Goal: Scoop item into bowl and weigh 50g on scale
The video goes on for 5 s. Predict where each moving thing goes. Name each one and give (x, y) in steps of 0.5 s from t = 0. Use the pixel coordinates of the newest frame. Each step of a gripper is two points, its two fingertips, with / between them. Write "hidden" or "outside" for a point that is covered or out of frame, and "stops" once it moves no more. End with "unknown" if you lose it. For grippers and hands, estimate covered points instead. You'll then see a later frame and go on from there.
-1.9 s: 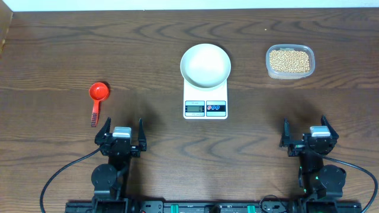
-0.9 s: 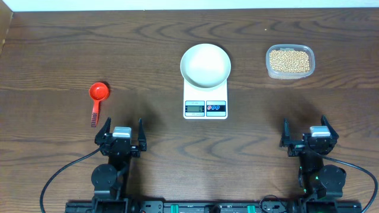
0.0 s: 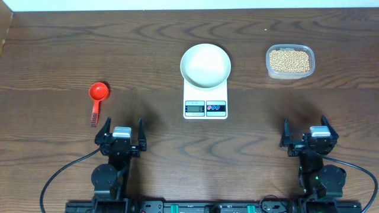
robot's left gripper: (111, 119)/(140, 121) (111, 119)/(140, 121) (111, 119)/(140, 121) (111, 119)/(140, 121) (111, 119)/(140, 121) (111, 119)/(140, 121) (111, 119)/(140, 121) (116, 119)/(144, 122) (120, 97)/(147, 100) (114, 92)/(141, 90) (91, 105)/(115, 97)

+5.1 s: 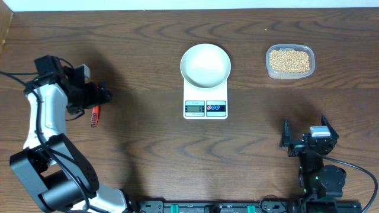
red measuring scoop: (98, 101) (98, 101) (98, 101) (98, 99) (104, 66) (159, 45) (225, 45) (205, 42) (196, 69) (192, 84) (195, 65)
robot's left gripper: (87, 101)/(109, 94) (80, 96)/(95, 91) (89, 97)/(98, 95) (91, 93)/(92, 93) (100, 65)/(100, 64) (164, 47)/(164, 46) (216, 40)/(216, 39) (196, 42)/(196, 41) (186, 72)/(186, 71) (178, 90)/(178, 89) (186, 71)/(186, 70)
robot's right gripper: (286, 119)/(321, 117) (286, 119)/(321, 117) (286, 119)/(321, 117) (286, 119)/(321, 117) (286, 119)/(321, 117) (287, 115)/(323, 112) (299, 114)/(328, 107) (282, 76)/(308, 67) (251, 57)/(263, 60) (236, 70)/(243, 74) (214, 70)/(220, 71)

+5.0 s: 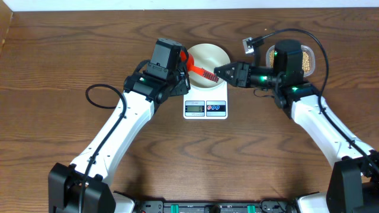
red measuring scoop: (195, 65) (197, 64) (199, 66) (200, 67) (201, 67) (208, 65) (217, 66) (226, 69) (233, 58) (275, 51) (293, 54)
robot's left gripper: (186, 71)/(186, 70) (189, 70)/(189, 69) (192, 72)/(192, 71) (194, 73)/(194, 72) (194, 79)/(193, 70) (190, 84)/(196, 65) (185, 79)/(202, 70) (177, 72)/(197, 72) (176, 69)/(196, 74) (183, 82)/(200, 89) (191, 88)/(206, 94)
robot's right gripper: (214, 70)/(220, 71) (205, 70)/(211, 69) (205, 70)/(207, 70) (204, 71)/(205, 71) (205, 71)/(205, 71) (215, 68)/(215, 68) (217, 70)/(217, 70) (228, 73)/(228, 73) (235, 62)/(235, 62) (279, 52)/(279, 52) (296, 57)/(296, 57)

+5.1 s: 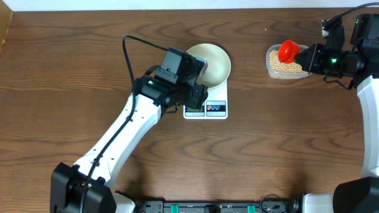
red measuring scoop: (294, 55) (295, 56) (295, 57) (296, 58) (296, 59) (297, 59) (297, 60) stops
robot's left gripper: (193, 89)/(207, 96) (207, 98)/(212, 100) (214, 110)/(215, 111) (212, 108)/(212, 108) (211, 107)/(212, 108) (213, 103)/(214, 103) (211, 102)/(212, 103) (210, 105)/(210, 106) stops
robot's right gripper: (296, 57)/(296, 57) (297, 58)/(297, 58) (297, 59)/(297, 59) (297, 60)/(297, 60) (298, 61)/(298, 61) (299, 61)/(299, 61) (299, 62)/(299, 62) stops

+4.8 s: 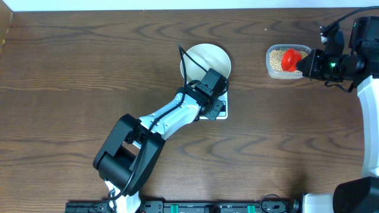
red measuring scoop: (297, 63) (297, 63) (297, 62) (298, 57) (303, 54) (303, 54) (302, 57) (301, 58) (301, 59) stops
robot's left gripper: (210, 106)/(211, 107) (209, 107)/(210, 108) (209, 105)/(210, 106) (211, 102)/(211, 103) (215, 99)/(216, 100) (214, 100)/(215, 101) (214, 101)/(215, 101) (215, 99)/(216, 100) (215, 99)/(216, 100) (216, 97)/(217, 98) (216, 95)/(217, 95)
robot's right gripper: (298, 65)/(298, 65) (298, 65)/(298, 65) (298, 65)/(298, 65) (299, 59)/(299, 59) (303, 56)/(303, 56) (303, 57)/(303, 57) (303, 58)/(303, 58) (303, 60)/(303, 60) (302, 61)/(302, 61) (302, 63)/(302, 63) (302, 64)/(302, 64)

